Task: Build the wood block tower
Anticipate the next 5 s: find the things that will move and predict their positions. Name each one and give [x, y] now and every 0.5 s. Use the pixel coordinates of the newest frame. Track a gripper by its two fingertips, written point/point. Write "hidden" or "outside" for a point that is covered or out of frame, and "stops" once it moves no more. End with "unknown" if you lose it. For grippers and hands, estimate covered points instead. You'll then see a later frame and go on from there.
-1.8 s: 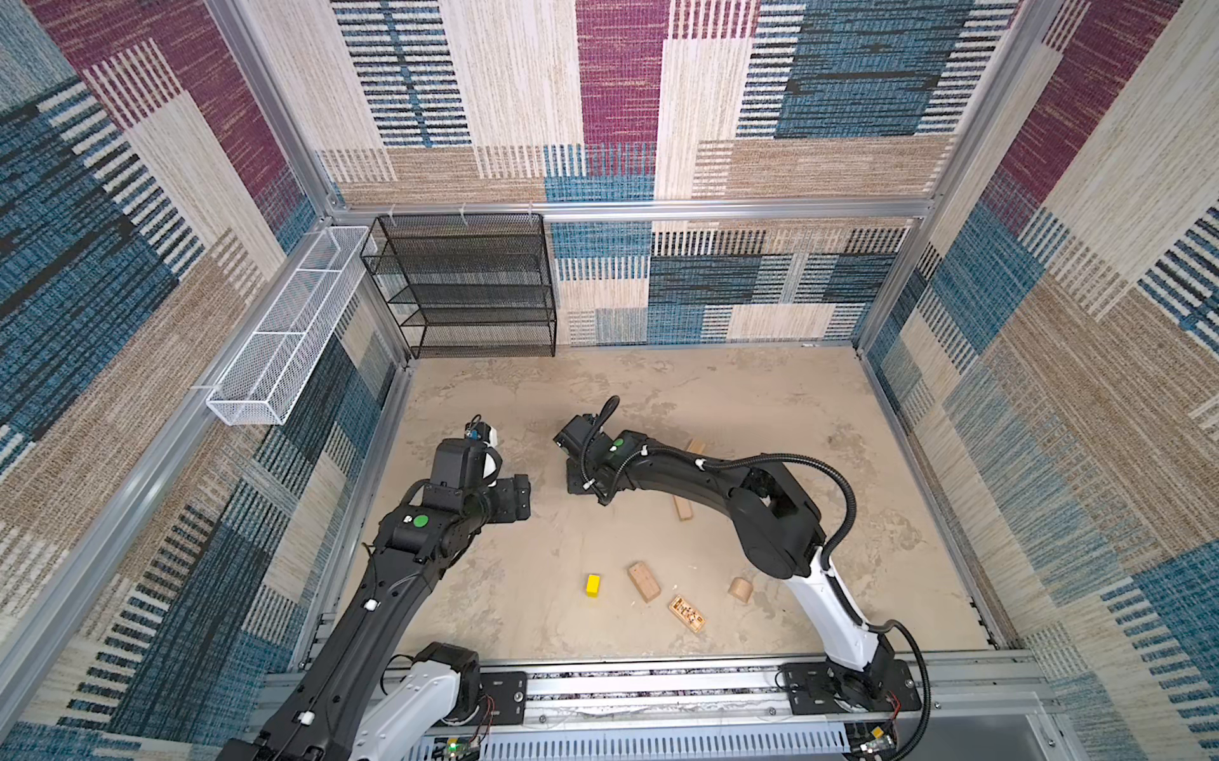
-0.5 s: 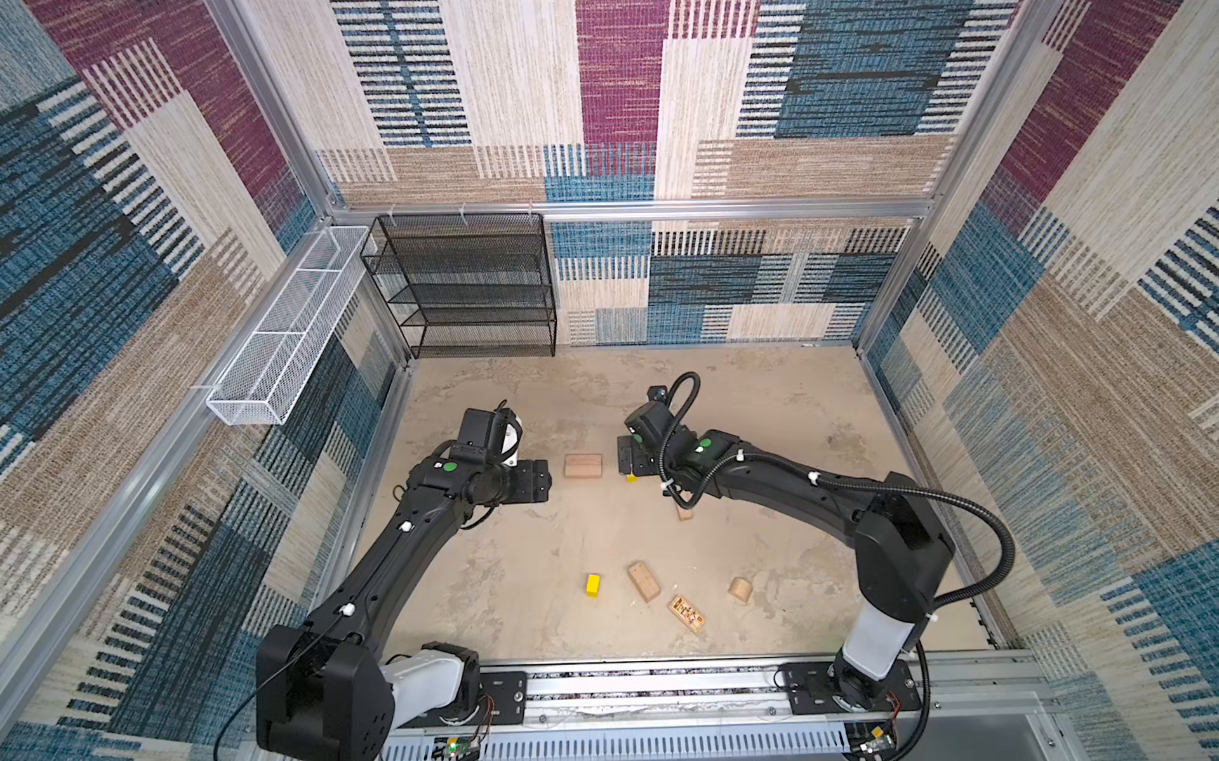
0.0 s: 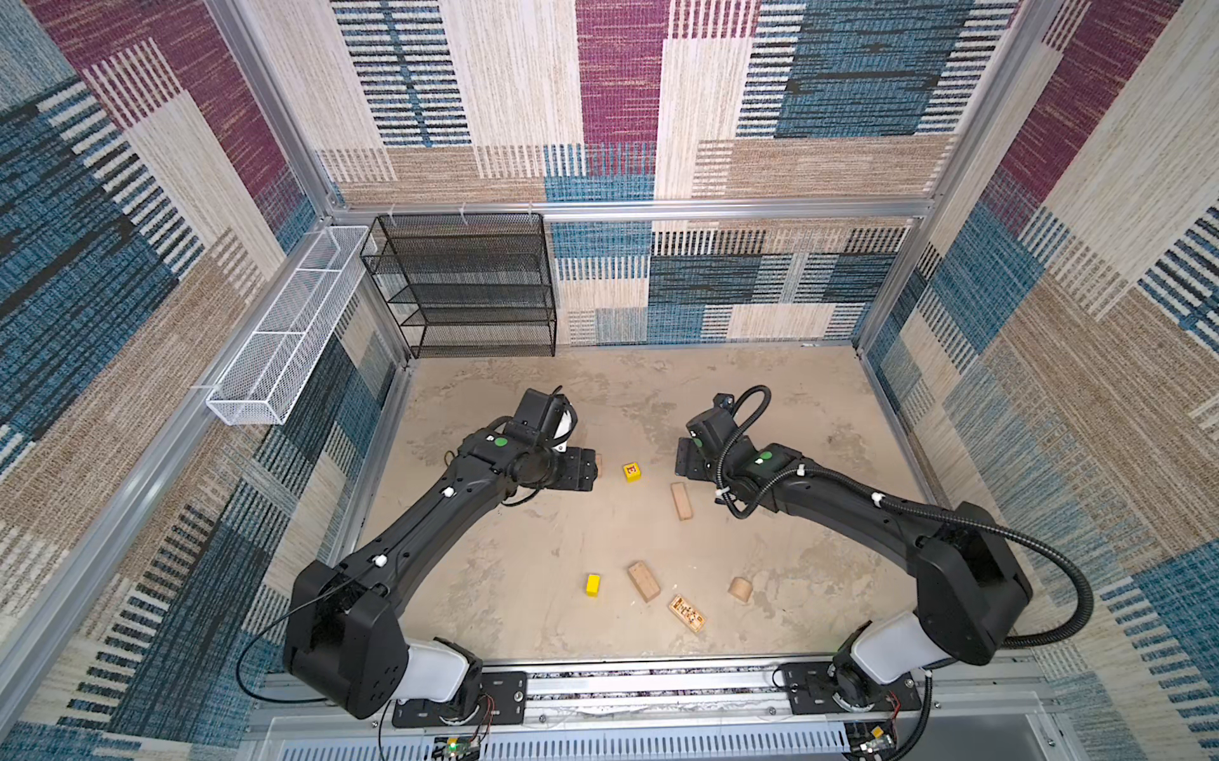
robot's left gripper: [556, 472]/[596, 474] [614, 468]/[655, 473] [659, 480]/[698, 487] [669, 496]/[700, 502] [673, 497]/[701, 503] [672, 498]/[697, 504] [670, 502]/[686, 506] [672, 502]/[684, 506] [674, 501]/[686, 505] [682, 494]/[694, 498] [679, 483]/[691, 487]
robot's right gripper: [683, 452]/[726, 456] [737, 465]/[767, 475] [746, 473]/[796, 488] [758, 474]/[810, 490] [759, 475]/[811, 490] [757, 477]/[810, 490] [755, 479]/[808, 490] [754, 480]/[807, 490] [754, 480]/[807, 490] [753, 476]/[806, 486] [733, 470]/[774, 479]

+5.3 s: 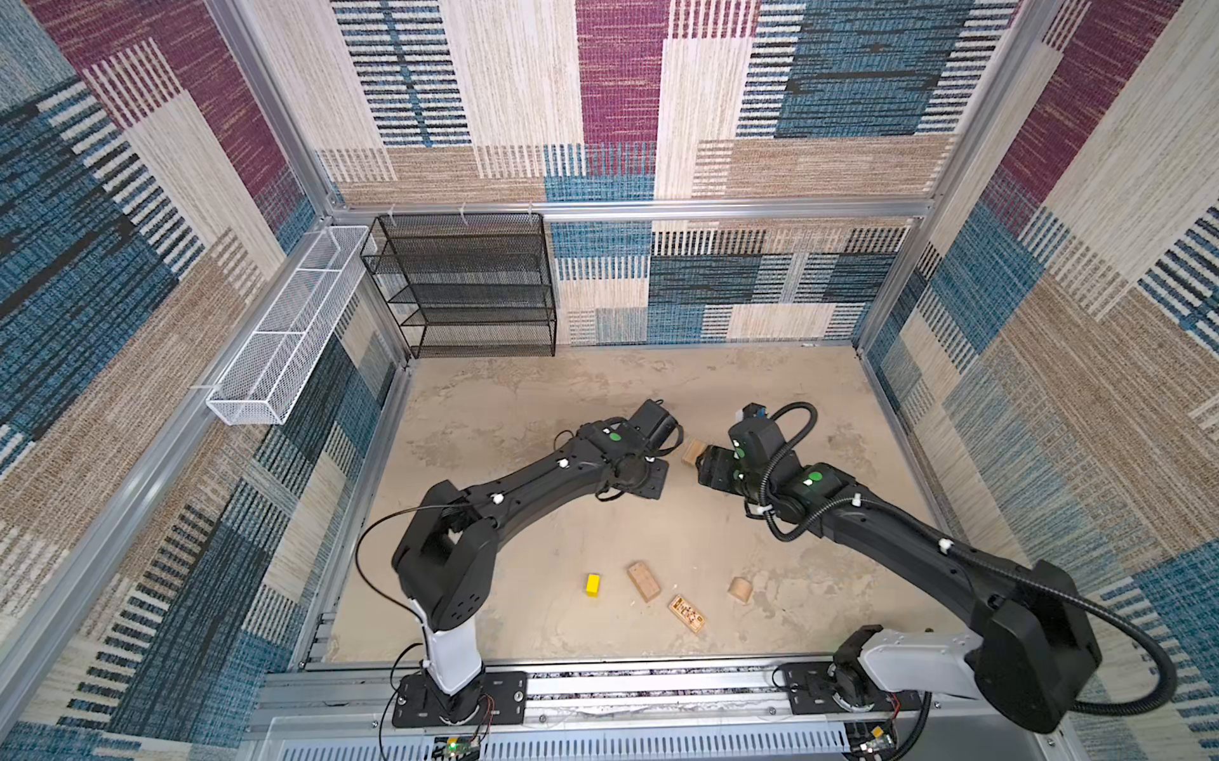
robot's left gripper: [639, 479]/[651, 482] [542, 478]/[555, 479] [515, 489]/[529, 488] [536, 476]/[549, 475] [564, 469]/[576, 468] stops
robot's right gripper: [696, 462]/[730, 470] [574, 434]/[609, 437] [558, 439]/[594, 441] [592, 455]/[629, 455] [616, 464]/[654, 464] stops

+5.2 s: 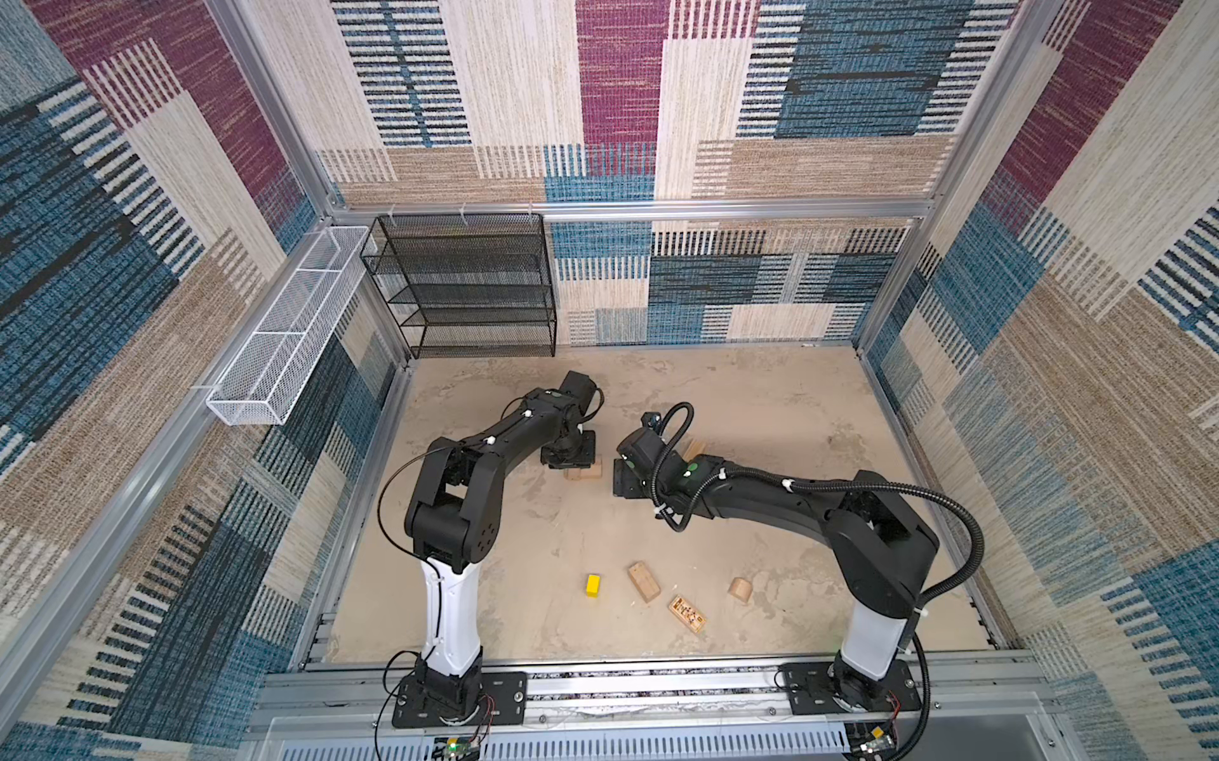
robot's left gripper: [567, 464]/[584, 464] [568, 464]/[582, 464] [570, 465]/[584, 464] [570, 465]/[583, 465] [570, 465]/[584, 464] [570, 464]/[585, 463] [570, 464]/[584, 463] [571, 464]/[584, 463] [568, 464]/[586, 463] [561, 439]/[585, 438] [545, 437]/[575, 444]
robot's right gripper: [617, 473]/[656, 473] [616, 473]/[655, 473] [616, 474]/[655, 473] [615, 474]/[654, 474] [615, 475]/[654, 474] [614, 475]/[654, 475] [613, 475]/[653, 474] [615, 477]/[654, 475] [614, 477]/[654, 476] [619, 459]/[665, 459] [640, 462]/[677, 445]

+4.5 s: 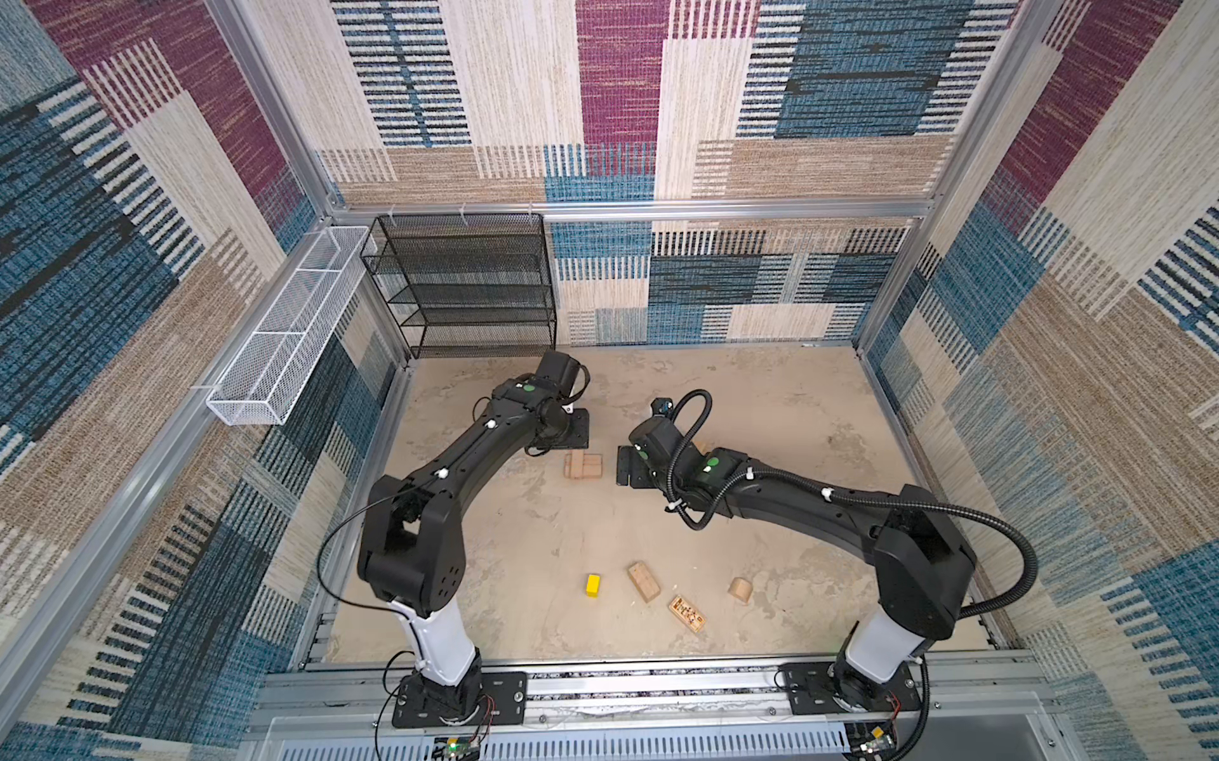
robot's left gripper: [561, 439]/[585, 438] [545, 437]/[575, 444] [533, 464]/[564, 475] [522, 463]/[557, 472] [524, 464]/[565, 473] stops
robot's right gripper: [619, 459]/[665, 459] [640, 462]/[677, 445] [674, 459]/[704, 435] [709, 446]/[735, 436] [716, 467]/[749, 459] [715, 475]/[741, 469] [713, 481]/[740, 476] [716, 482]/[733, 479] [719, 487]/[732, 484] [717, 485]/[727, 483] [710, 475]/[721, 473]

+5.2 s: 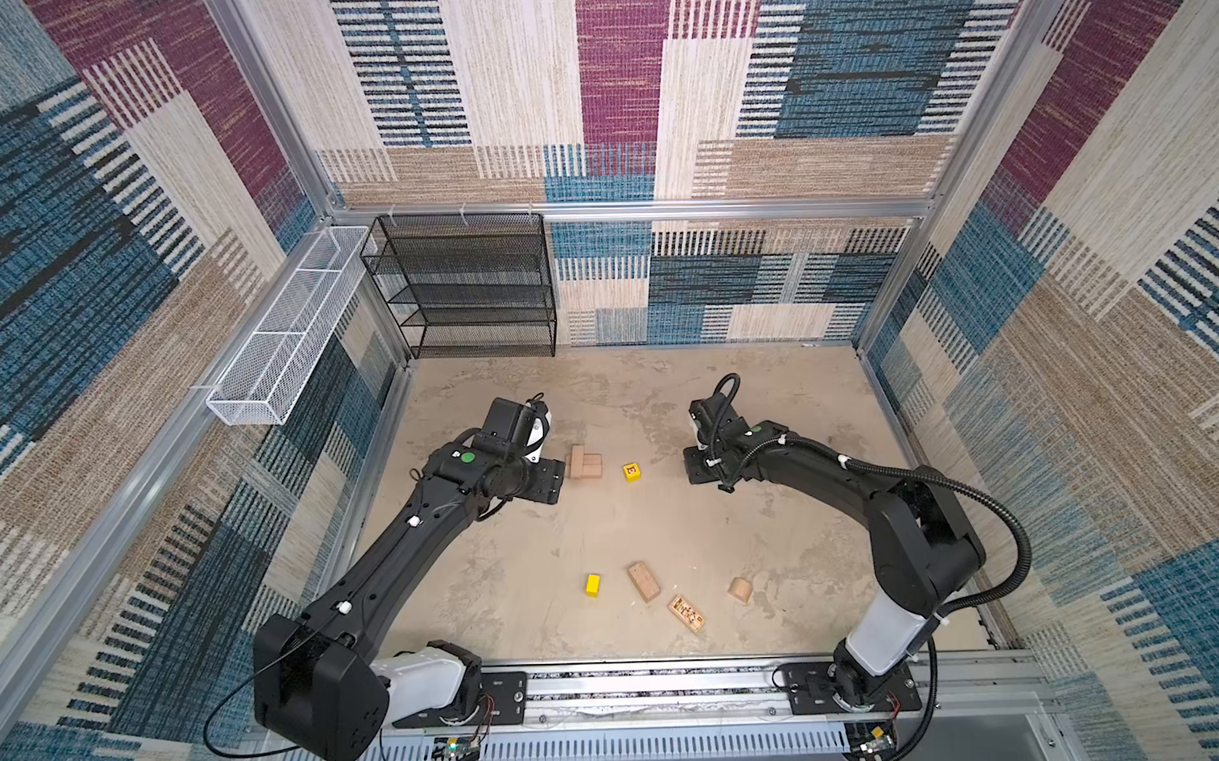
robot's left gripper: [524, 473]/[561, 481] [510, 470]/[549, 478] [508, 471]/[547, 478] [507, 470]/[547, 477] [506, 469]/[546, 477] [506, 469]/[546, 477] [504, 469]/[545, 476] [524, 446]/[537, 446] [554, 437]/[554, 437] stops
robot's right gripper: [691, 468]/[702, 466] [605, 467]/[616, 466] [588, 463]/[598, 463] [588, 465]/[599, 465] [587, 466]/[599, 466] [587, 467]/[601, 467] [583, 465]/[601, 465] [608, 474]/[609, 474] [602, 490]/[603, 490] stops

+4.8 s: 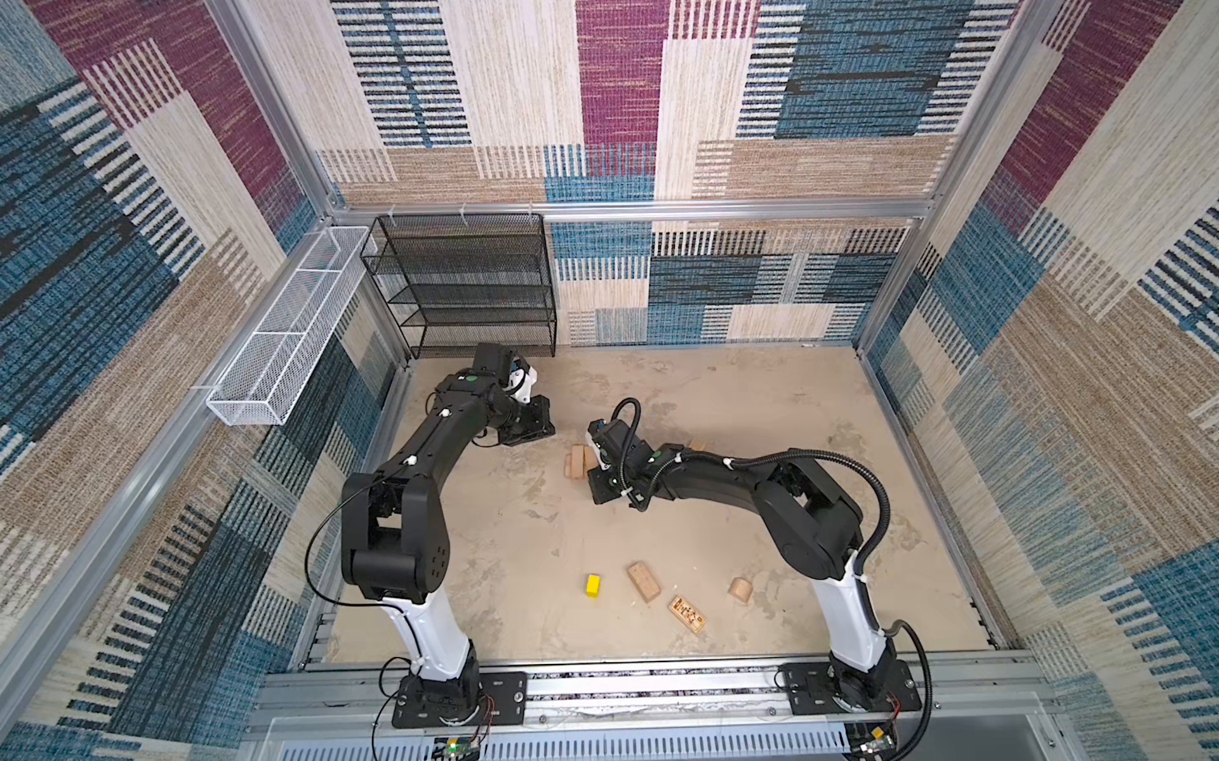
robot's left gripper: [553, 431]/[553, 431] [553, 431]/[553, 431] [551, 434]/[551, 434] [558, 447]/[558, 447] [564, 451]/[564, 451] [562, 453]/[563, 452] [564, 456]/[564, 456] [563, 458]/[564, 458] [558, 469]/[559, 469] [564, 469]/[564, 469] [558, 460]/[559, 460]

